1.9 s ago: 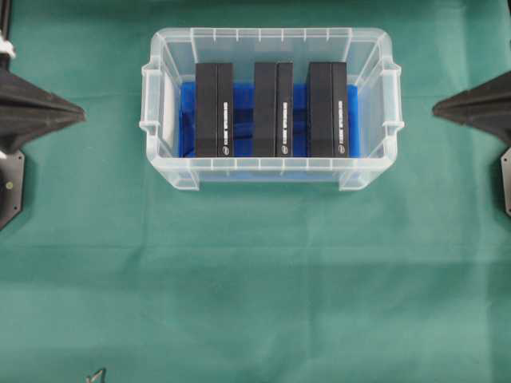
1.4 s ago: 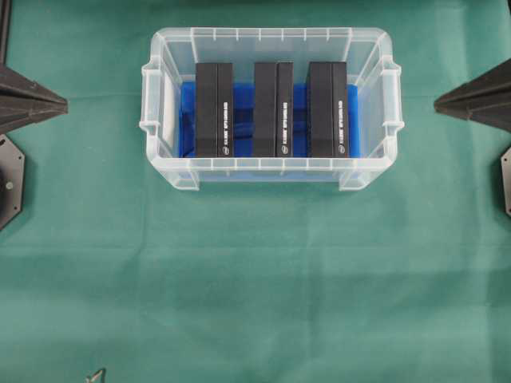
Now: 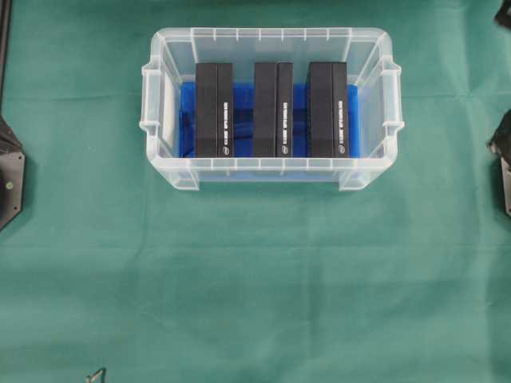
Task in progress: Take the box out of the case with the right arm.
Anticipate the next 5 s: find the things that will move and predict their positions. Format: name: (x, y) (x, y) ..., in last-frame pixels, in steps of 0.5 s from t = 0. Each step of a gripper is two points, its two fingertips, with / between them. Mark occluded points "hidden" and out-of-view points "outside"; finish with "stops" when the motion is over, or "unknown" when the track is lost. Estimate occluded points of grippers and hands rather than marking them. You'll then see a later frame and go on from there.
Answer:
robot's right gripper: (500, 143)/(502, 141) (494, 139)/(497, 139) (494, 87)/(497, 87) (487, 77)/(490, 77) (456, 75)/outside (457, 73)/outside (465, 77)/outside (372, 72)/(434, 71) (263, 77)/(325, 73) (245, 77)/(306, 73) (245, 78)/(306, 74)

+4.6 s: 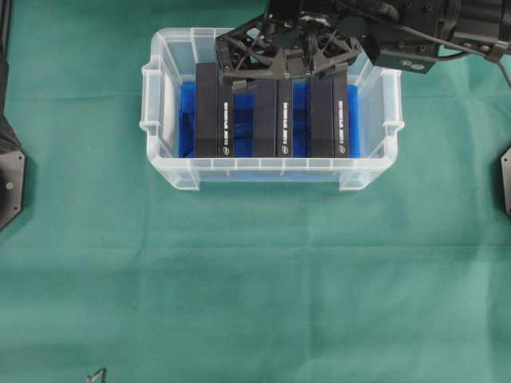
black box with white lettering: (273, 112) (273, 112) (273, 112) (273, 112) (273, 112) (273, 112) (273, 112) (272, 112) (272, 112) (271, 110) (272, 101)
robot's right gripper: (245, 77)/(306, 73) (245, 77)/(306, 73) (245, 78)/(306, 74) (245, 78)/(306, 74) (244, 78)/(305, 74) (244, 79)/(305, 75) (246, 97)/(302, 93) (243, 112)/(297, 110) (242, 118)/(296, 117) (250, 123)/(289, 123) (250, 120)/(289, 122)

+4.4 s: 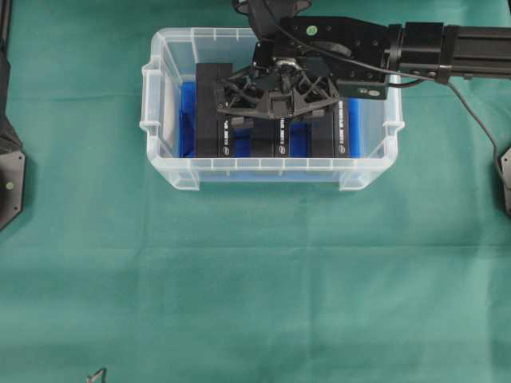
black box with white lettering: (271, 112) (272, 103) (273, 94) (274, 85) (277, 81) (279, 79) (279, 78) (279, 78) (278, 114) (278, 159) (280, 223)
robot's right gripper: (246, 122)/(292, 123) (250, 120)/(289, 122) (251, 112)/(291, 112) (250, 76)/(296, 76) (252, 65)/(301, 65) (252, 66)/(301, 65) (252, 66)/(301, 66) (252, 65)/(301, 65) (249, 79)/(298, 79) (249, 145)/(301, 145) (259, 214)/(312, 217)

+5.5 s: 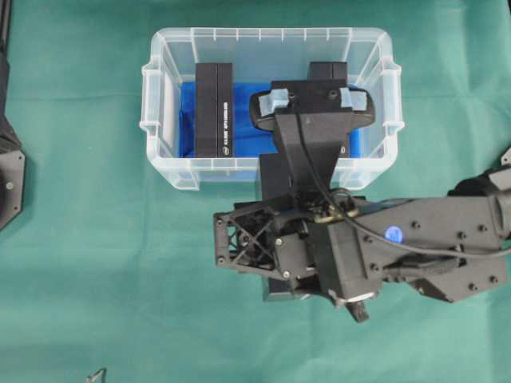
black box with white lettering: (283, 227) (283, 241) (279, 249) (280, 255) (279, 258) stops
robot's right gripper: (264, 222)/(318, 225) (261, 231)/(312, 233) (256, 241)/(302, 244) (263, 253)/(304, 257) (264, 257)/(304, 261) (253, 256)/(309, 262) (255, 249)/(316, 255) (258, 230)/(323, 234) (319, 236)/(383, 240) (420, 233)/(485, 236) (436, 215)/(500, 217)

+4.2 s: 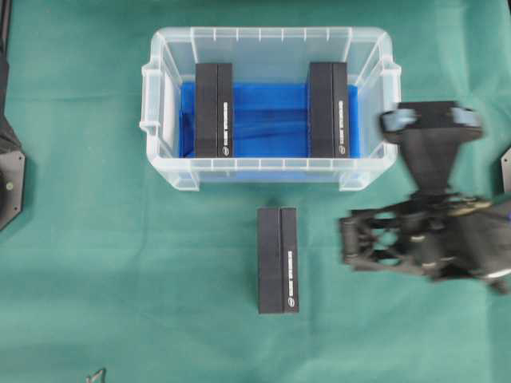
robot's left gripper: (13, 155)/(12, 162) (13, 155)/(12, 162) (13, 155)/(12, 162) (13, 155)/(12, 162) (13, 155)/(12, 162) (13, 155)/(12, 162) (9, 155)/(8, 162) (3, 155)/(2, 161) stops
robot's right gripper: (361, 233)/(426, 237) (441, 228)/(506, 231) (432, 182)/(496, 182) (443, 92)/(506, 90) (444, 83)/(506, 82) (428, 83)/(489, 83) (322, 80)/(382, 77) (210, 88)/(270, 84) (180, 100)/(239, 97) (176, 99)/(238, 96) (174, 98)/(236, 95)

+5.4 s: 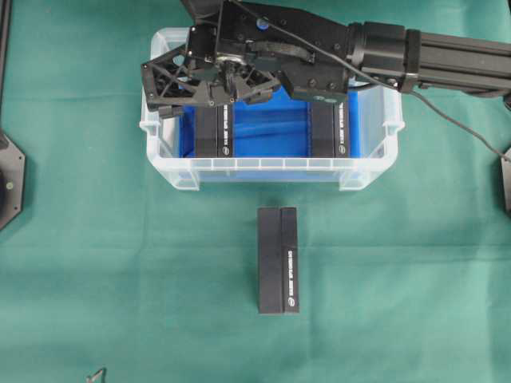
black box with white lettering: (214, 112) (214, 112) (214, 112) (214, 112) (214, 112) (216, 112) (215, 107) (215, 102) (215, 81) stops
robot's right gripper: (174, 97)/(236, 94) (174, 97)/(236, 94) (179, 102)/(239, 98) (187, 110)/(243, 106) (185, 118)/(240, 114) (195, 122)/(237, 123) (196, 123)/(237, 123) (190, 99)/(234, 99) (186, 68)/(236, 69) stops

